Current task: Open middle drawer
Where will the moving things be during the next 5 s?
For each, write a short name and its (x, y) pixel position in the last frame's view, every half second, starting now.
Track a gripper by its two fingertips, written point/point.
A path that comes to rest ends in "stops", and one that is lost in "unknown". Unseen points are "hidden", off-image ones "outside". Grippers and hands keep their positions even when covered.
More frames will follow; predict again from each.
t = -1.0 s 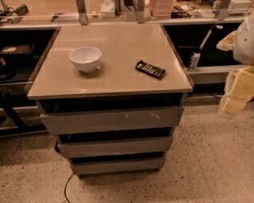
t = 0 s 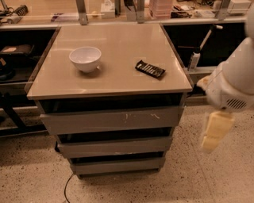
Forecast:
robot gripper with yellow fingers: (198, 84)/(206, 150) (182, 109)/(191, 170) (175, 121)/(183, 180) (168, 127)/(172, 183) (158, 135)/(156, 185) (151, 138)/(146, 183) (147, 139)/(140, 181) (144, 140)/(136, 179) (143, 138)/(134, 174) (142, 137)/(132, 170) (140, 137)/(131, 167)

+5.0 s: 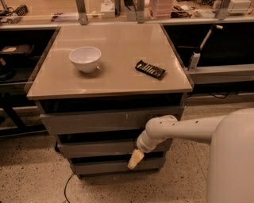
gray wooden drawer: (114, 129) (114, 130) (114, 132) (114, 139) (115, 146) (115, 151) (115, 151) (115, 153) (115, 155) (116, 161) (116, 164)
robot gripper with yellow fingers: (140, 137)/(131, 167) (139, 139)/(130, 170) (138, 141)/(129, 173) (142, 148)/(133, 181) (146, 154)/(138, 190) (148, 158)/(140, 195) (145, 158)/(139, 194) (146, 164)/(141, 201) (146, 165)/(142, 201) (150, 171)/(146, 201) (153, 175)/(149, 201)

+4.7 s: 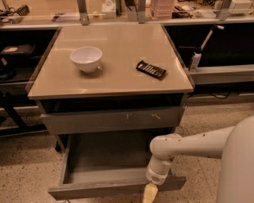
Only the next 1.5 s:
robot gripper with yellow fingers: (150, 172)/(146, 201) (154, 177)/(151, 201) outside outside

